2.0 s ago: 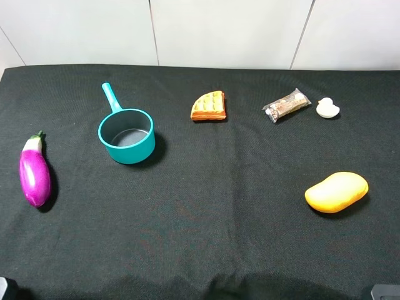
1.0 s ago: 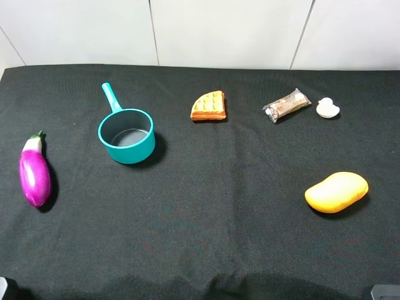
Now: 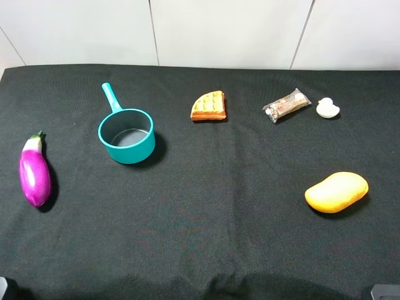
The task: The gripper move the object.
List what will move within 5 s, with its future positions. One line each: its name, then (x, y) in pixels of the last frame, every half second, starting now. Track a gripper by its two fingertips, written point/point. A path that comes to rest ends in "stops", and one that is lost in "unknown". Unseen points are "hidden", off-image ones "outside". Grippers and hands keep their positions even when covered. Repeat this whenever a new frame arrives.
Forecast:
black robot gripper: outside outside outside (0, 176)/(16, 160) (0, 173)/(34, 157) (0, 174)/(57, 160) (13, 181)/(69, 166) (18, 186)/(71, 172) (21, 185)/(67, 173) (25, 184)/(63, 173) (23, 180)/(57, 171)

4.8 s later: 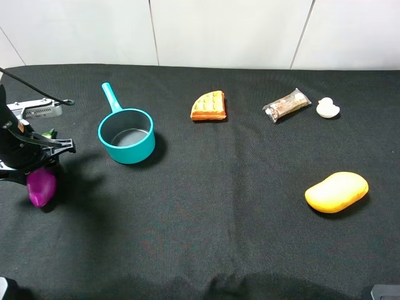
purple toy eggplant: (42, 171) (33, 163) (24, 155) (13, 156) (17, 136) (27, 118) (42, 109) (72, 99) (119, 83) (181, 78) (228, 96)
black robot gripper: (27, 183)/(60, 174) (17, 177)/(52, 167) (7, 170)/(43, 161) (0, 170)/(34, 161) (0, 146)/(38, 141) (7, 127)/(47, 125) (20, 119)/(61, 117) (52, 106)/(89, 108) (101, 85)/(132, 93) (162, 76)/(191, 90) (212, 92)/(236, 109)

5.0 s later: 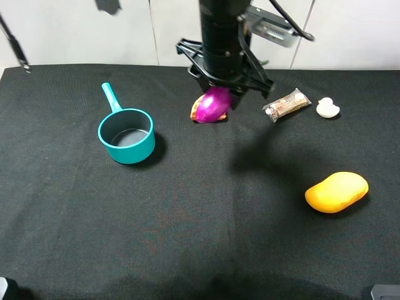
purple toy eggplant: (226, 94) (253, 116) (270, 140) (279, 156) (283, 167) (286, 171) (283, 174) stops
black robot gripper: (210, 91)/(234, 107) (237, 113)/(258, 132) (254, 135)/(272, 156) (264, 150)/(280, 172) (269, 159)/(284, 182) (271, 162)/(286, 186) (265, 160)/(288, 187) (258, 159)/(293, 190) (252, 138)/(290, 172) (245, 116)/(286, 154) (241, 91)/(287, 131)

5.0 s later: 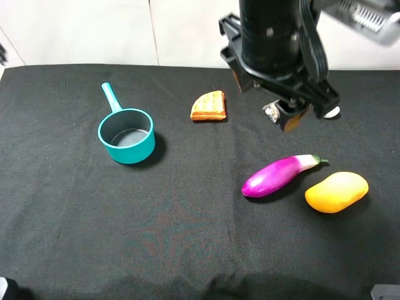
black robot gripper: (241, 91)/(287, 131) (239, 40)/(287, 87) (153, 72)/(211, 99) (47, 113)/(85, 139) outside outside outside outside outside outside outside

